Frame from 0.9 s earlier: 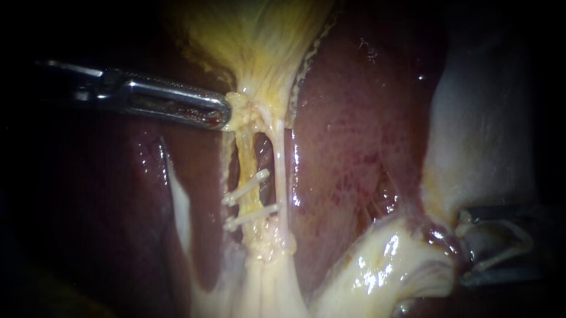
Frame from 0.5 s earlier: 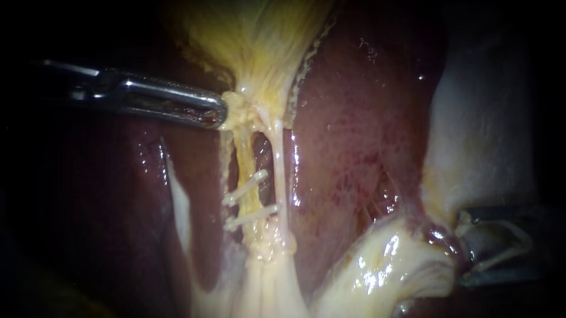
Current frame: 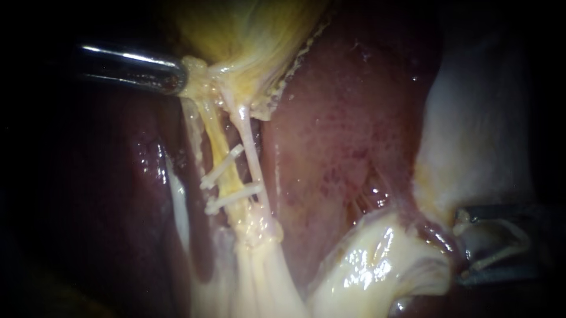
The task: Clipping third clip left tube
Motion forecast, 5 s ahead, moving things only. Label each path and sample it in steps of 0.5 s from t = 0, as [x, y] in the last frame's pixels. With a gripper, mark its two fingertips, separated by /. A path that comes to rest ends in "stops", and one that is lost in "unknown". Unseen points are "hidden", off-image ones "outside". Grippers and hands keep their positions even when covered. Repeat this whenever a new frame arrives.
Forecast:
white surgical clip: [492, 241] [480, 236] [438, 206] [377, 179] [306, 160] [288, 155] [271, 151] [251, 143] [221, 144] [215, 135] [217, 131]
left gripper: [188, 69]/[184, 89] [188, 69]/[184, 89] [192, 71]/[187, 91] [194, 72]/[189, 93] [195, 74]/[191, 95] [196, 75]/[192, 95] [197, 76]/[192, 96] stops
right gripper: [458, 214]/[460, 279] [446, 210]/[447, 275] [408, 178]/[400, 246] [347, 154]/[337, 215] [279, 143]/[262, 196] [264, 140]/[247, 188] [248, 136]/[233, 180] [228, 131]/[217, 171] [195, 139]/[184, 166] [184, 129]/[177, 155] [185, 128]/[180, 146]

